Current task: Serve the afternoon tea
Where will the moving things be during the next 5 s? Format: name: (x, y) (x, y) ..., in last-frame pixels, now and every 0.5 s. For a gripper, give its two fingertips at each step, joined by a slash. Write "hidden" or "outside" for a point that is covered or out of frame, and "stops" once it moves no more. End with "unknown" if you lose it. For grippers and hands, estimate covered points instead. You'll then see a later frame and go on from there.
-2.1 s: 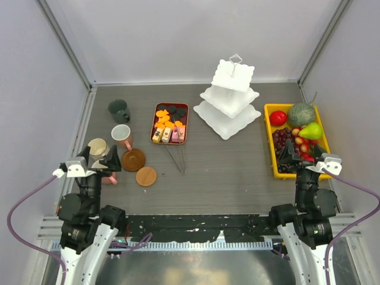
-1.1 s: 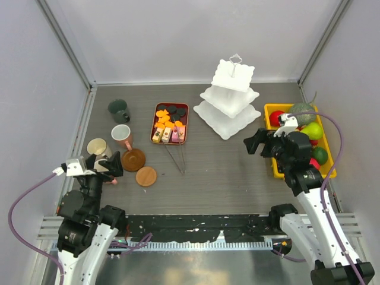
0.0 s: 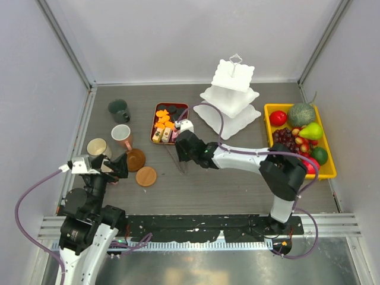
metal tongs: (174, 151) (173, 148) (174, 144) (176, 145) (177, 151) (177, 151) (176, 151) (174, 152) (173, 153) (172, 154) (172, 159)
robot's left gripper: (103, 154)/(125, 152) (105, 155)/(127, 153) (116, 153)/(137, 152) (148, 152)/(162, 151) (162, 147)/(170, 144) (168, 147)/(172, 145) (169, 147)/(170, 146) (167, 147)/(169, 146) (168, 149)/(169, 147) (168, 149)/(169, 147) (165, 156)/(171, 149)
robot's right gripper: (179, 153)/(185, 151) (180, 153)/(181, 153) (185, 151)/(185, 151) (190, 156)/(190, 156) (187, 162)/(188, 162) (188, 162)/(188, 162) (184, 164)/(194, 160) (178, 173)/(195, 161) (178, 174)/(192, 163) (178, 173)/(188, 165) (179, 171)/(184, 167)

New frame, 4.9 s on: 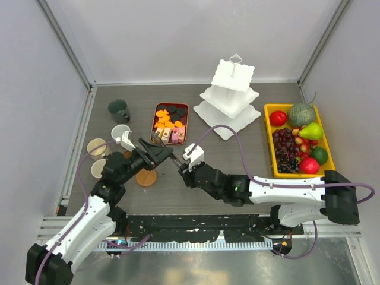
robot's right gripper: (179, 171)/(184, 167) (178, 172)/(182, 169) (177, 175)/(182, 171) (171, 173)/(181, 166) (172, 176)/(179, 169) (172, 177)/(179, 171) (173, 179)/(180, 172) (174, 178)/(180, 172) (172, 175)/(178, 169) (173, 173)/(177, 170) (181, 171)/(184, 168)

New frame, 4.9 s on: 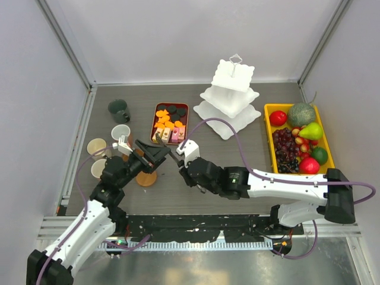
metal tongs: (179, 163) (177, 162) (177, 162) (175, 163) (176, 164) (177, 165) (192, 158) (200, 155) (197, 150) stops
robot's left gripper: (164, 157)/(168, 148) (165, 149)/(169, 140) (166, 146)/(168, 141) (165, 147)/(167, 143) (163, 149)/(165, 144) (144, 143)/(152, 133) (116, 137)/(135, 133) (107, 144)/(130, 143) (103, 146)/(127, 144) stops
robot's right gripper: (180, 172)/(184, 169) (180, 173)/(183, 170) (180, 173)/(183, 170) (178, 175)/(182, 171) (177, 176)/(181, 173) (180, 174)/(184, 172) (193, 167)/(197, 164) (200, 165)/(207, 161) (196, 160)/(205, 155) stops

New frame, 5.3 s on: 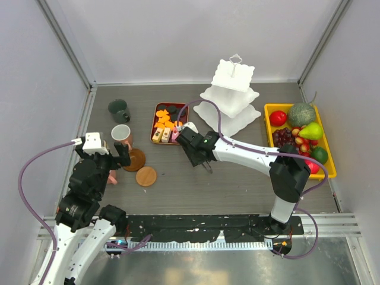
metal tongs: (194, 150) (190, 147) (190, 149) (190, 148) (190, 145) (190, 143) (193, 138) (200, 132) (205, 130) (208, 130) (212, 130)
robot's right gripper: (197, 160)/(204, 156) (191, 158)/(199, 154) (192, 159)/(200, 155) (191, 160)/(199, 157) (192, 160)/(196, 158) (191, 154)/(195, 152) (191, 150)/(196, 148) (204, 138)/(208, 136) (208, 135)/(213, 133) (212, 135)/(216, 133) (216, 135)/(220, 134)

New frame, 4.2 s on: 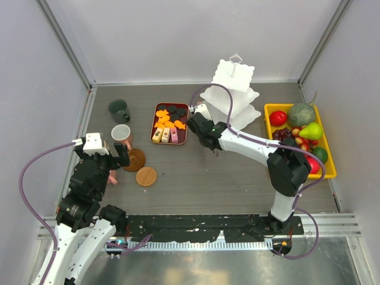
metal tongs: (207, 129) (210, 130) (214, 131) (215, 131) (211, 135) (197, 146) (188, 152) (186, 153) stops
salmon pink layered cake slice: (200, 107) hidden hidden hidden hidden hidden (212, 111) stops
robot's right gripper: (209, 137)/(213, 135) (216, 135)/(220, 134) (215, 136)/(219, 135) (213, 135)/(220, 134) (215, 145)/(223, 143) (199, 160)/(207, 156) (185, 161)/(192, 157) (183, 163)/(191, 159) stops

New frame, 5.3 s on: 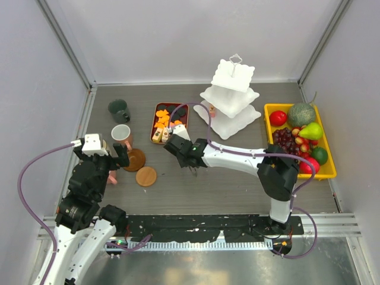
metal tongs: (184, 151) (207, 150) (237, 143) (247, 137) (247, 133) (246, 133) (248, 132) (250, 139) (229, 145) (195, 149) (179, 151)
bright pink cake slice: hidden (204, 126) (232, 120) (243, 116) hidden hidden (243, 115) stops
robot's right gripper: (184, 160)/(190, 158) (204, 155)/(209, 153) (241, 154)/(247, 154) (246, 144)/(252, 143) (246, 136)/(251, 135) (245, 141)/(250, 140) (245, 138)/(254, 137) (248, 146)/(257, 146) (229, 158)/(238, 157) (189, 160)/(198, 156) (175, 160)/(183, 157)

